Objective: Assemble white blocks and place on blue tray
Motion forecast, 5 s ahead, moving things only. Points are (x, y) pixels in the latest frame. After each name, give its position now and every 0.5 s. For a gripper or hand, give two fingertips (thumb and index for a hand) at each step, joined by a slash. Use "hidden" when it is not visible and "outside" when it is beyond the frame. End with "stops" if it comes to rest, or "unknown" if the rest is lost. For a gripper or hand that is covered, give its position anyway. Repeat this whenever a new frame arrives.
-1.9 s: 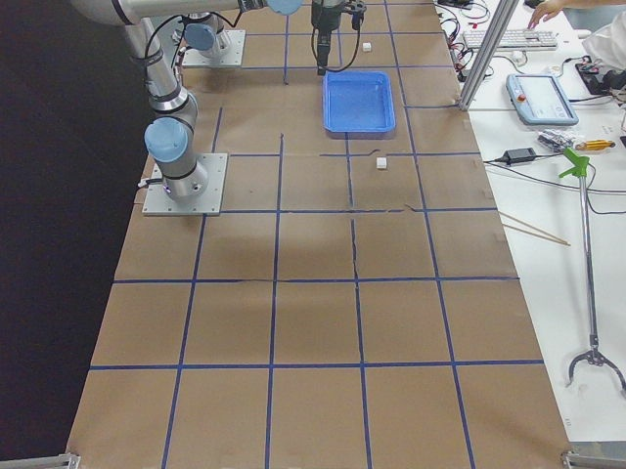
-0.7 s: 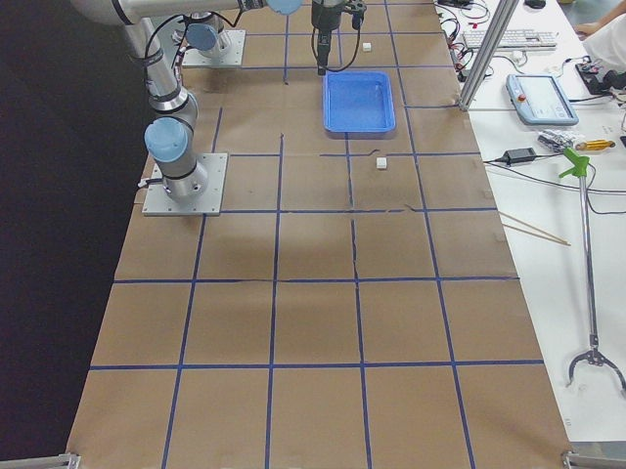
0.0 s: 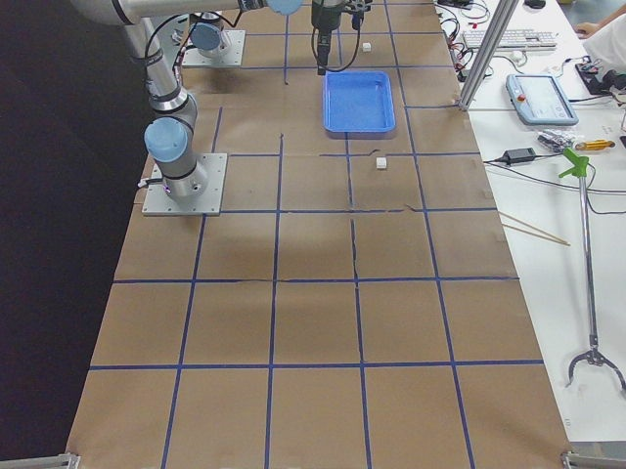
white block: (367, 47) (367, 47) (367, 47) (367, 47) hidden hidden hidden hidden (360, 79) (357, 86) (354, 95)
robot's left gripper: outside/(365, 9) (372, 24)/(375, 36) (368, 39)/(371, 51) (367, 45)/(369, 56) (369, 47)/(370, 53) (373, 40)/(372, 45) (377, 41)/(371, 44) (374, 61)/(366, 62) (365, 84)/(356, 84) (361, 98)/(352, 97) (358, 101)/(350, 101)
robot's right gripper: (324, 57)/(322, 75) (324, 58)/(321, 75) (323, 58)/(321, 76) (318, 59)/(328, 77) (321, 74)/(345, 87) (343, 87)/(373, 91) (364, 106)/(392, 108) (368, 129)/(395, 131) (365, 148)/(391, 148) (368, 158)/(393, 156) (367, 164)/(391, 163)

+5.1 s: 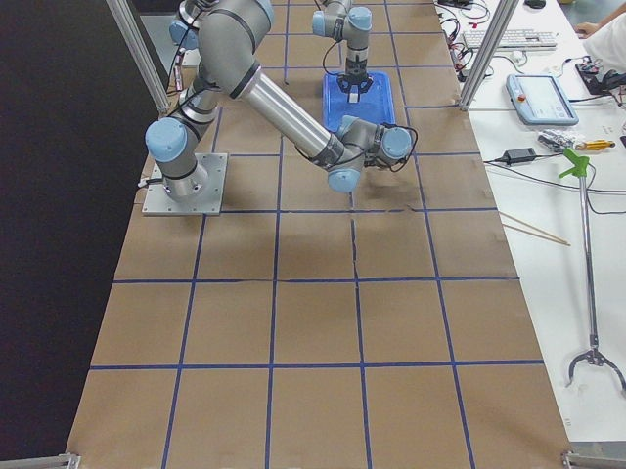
human hand: (581, 36)/(573, 29) (581, 36)/(573, 29) (581, 36)/(573, 28) (568, 24)/(559, 18) (551, 10)/(541, 8) (543, 11)/(534, 7) (543, 11)/(535, 7) (545, 11)/(536, 6) (549, 13)/(540, 7) (561, 22)/(553, 16) (573, 30)/(565, 25)
robot's left gripper: (358, 101)/(350, 101) (361, 98)/(344, 98) (359, 73)/(337, 73) (353, 39)/(331, 42) (348, 13)/(332, 20) outside outside outside stops
robot's right gripper: (366, 165)/(391, 163) (365, 165)/(389, 164) (366, 166)/(387, 165) (372, 166)/(383, 165) (379, 162)/(389, 161) (383, 148)/(393, 147) (376, 119)/(386, 119) (361, 100)/(369, 100) (351, 103)/(359, 103) stops

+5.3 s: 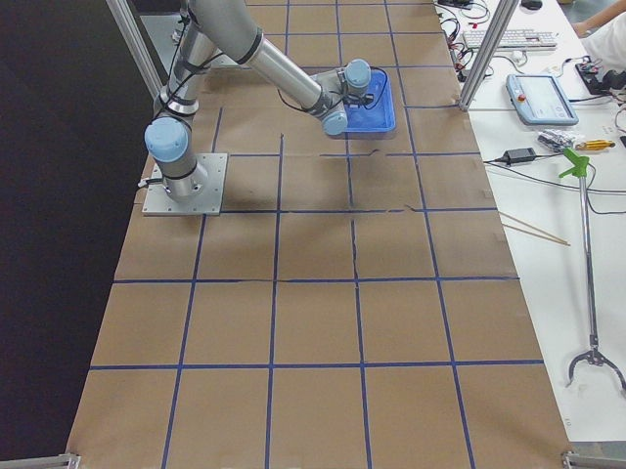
human hand: (579, 35)/(572, 29) outside outside outside (540, 11)/(530, 7) (540, 11)/(531, 7) (540, 11)/(531, 7) (540, 11)/(531, 7) (540, 11)/(531, 7) outside outside
robot's right gripper: (349, 106)/(358, 107) (349, 107)/(357, 107) (349, 107)/(357, 107) (348, 107)/(357, 107) (347, 107)/(358, 107) (345, 103)/(362, 106) (343, 96)/(365, 102) (345, 93)/(364, 107) (339, 86)/(347, 105) (324, 69)/(326, 88) (322, 68)/(323, 87)

